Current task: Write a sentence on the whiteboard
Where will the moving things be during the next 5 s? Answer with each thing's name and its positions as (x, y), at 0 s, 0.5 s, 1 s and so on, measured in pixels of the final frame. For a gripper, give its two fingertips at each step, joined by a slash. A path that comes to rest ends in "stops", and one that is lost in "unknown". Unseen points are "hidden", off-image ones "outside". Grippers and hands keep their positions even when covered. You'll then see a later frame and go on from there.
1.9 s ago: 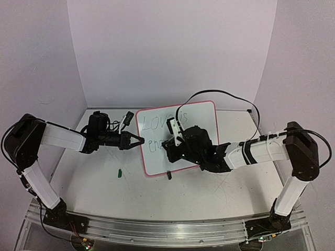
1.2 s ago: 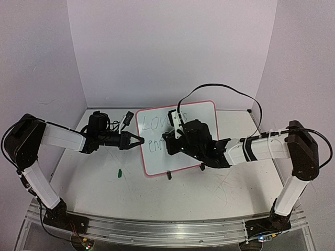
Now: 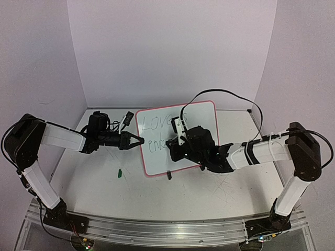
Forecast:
white marker pen: (170, 141) (175, 124) (172, 134) (172, 134) (171, 127) (171, 126) (171, 131) (171, 141) (176, 135) stops
robot's right gripper: (168, 142)/(169, 142) (172, 126)/(174, 126) (170, 135)/(171, 135) (170, 136)/(171, 136) (168, 129)/(169, 128) (169, 128)/(170, 128) (169, 133)/(170, 132) (170, 143)/(171, 143) (174, 136)/(175, 136) stops

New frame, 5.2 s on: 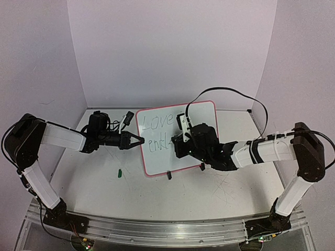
white marker pen: (175, 136) (175, 133) (175, 135) (177, 136) (181, 135) (180, 132) (180, 131) (180, 133) (181, 136) stops
robot's right gripper: (174, 138)/(175, 138) (174, 134)/(175, 134) (173, 133)/(174, 133) (173, 141)/(175, 141) (180, 135)/(181, 135) (180, 133)/(181, 133) (179, 131)/(180, 131) (177, 134)/(178, 133) (179, 138)/(180, 138) (180, 141)/(182, 141) (182, 135)/(183, 135)

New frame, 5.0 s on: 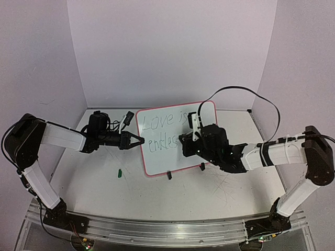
white marker pen: (182, 135) (187, 130) (185, 131) (183, 131) (185, 133) (188, 135) (190, 137) (190, 138) (191, 140) (202, 130) (222, 116)
robot's right gripper: (181, 136)/(182, 136) (186, 131)/(187, 131) (184, 131)/(185, 131) (181, 132)/(182, 132) (185, 138)/(186, 137) (184, 142)/(185, 142) (189, 137)/(190, 137) (190, 139)/(191, 139) (190, 140)/(191, 140) (200, 128)/(201, 128) (220, 118)/(221, 118)

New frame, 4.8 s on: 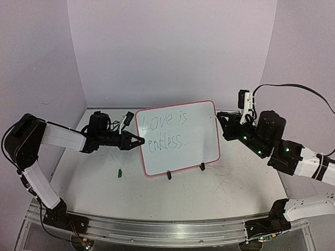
white marker pen: (221, 114) (224, 119) (219, 122) (218, 123) (217, 124) (205, 114) (180, 122) (167, 124) (166, 124) (164, 127) (158, 129)
green marker cap: (120, 173) (120, 173) (120, 173) (120, 173) (118, 177) (125, 145) (144, 141) (150, 140) (150, 140) (150, 141) (147, 141)
robot's left gripper: (141, 140)/(144, 141) (126, 127)/(134, 130) (108, 167)/(119, 163) (114, 173)/(122, 173) (117, 175)/(119, 175) (123, 144)/(124, 144) (149, 138)/(150, 140) (150, 139)/(151, 141) (150, 139)/(151, 141) (151, 140)/(151, 142) (150, 137)/(151, 138)
robot's right gripper: (219, 114)/(220, 114) (221, 119)/(222, 118) (217, 122)/(218, 122) (216, 124)/(217, 124) (215, 125)/(216, 124) (202, 117)/(203, 117) (171, 119)/(172, 119) (163, 128)/(163, 128) (161, 129)/(162, 129) (159, 132)/(160, 131) (153, 132)/(154, 132)

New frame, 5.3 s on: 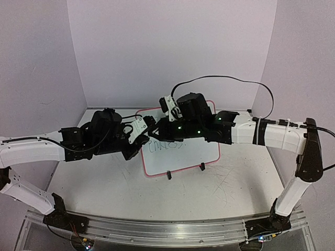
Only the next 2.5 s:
white marker pen: (154, 130) (141, 133) (122, 138) hidden (116, 169) (116, 169)
green marker cap: (144, 141) (135, 148) (122, 155) hidden (114, 181) (114, 181)
robot's left gripper: (147, 139)/(148, 140) (144, 153)/(145, 155) (118, 153)/(120, 153) (110, 177)/(111, 177) (107, 172)/(117, 172) (72, 57)/(91, 49)
robot's right gripper: (148, 135)/(149, 135) (145, 149)/(148, 148) (196, 95)/(213, 92) (201, 101)/(222, 98) (222, 96)/(244, 95) (265, 62)/(287, 69)

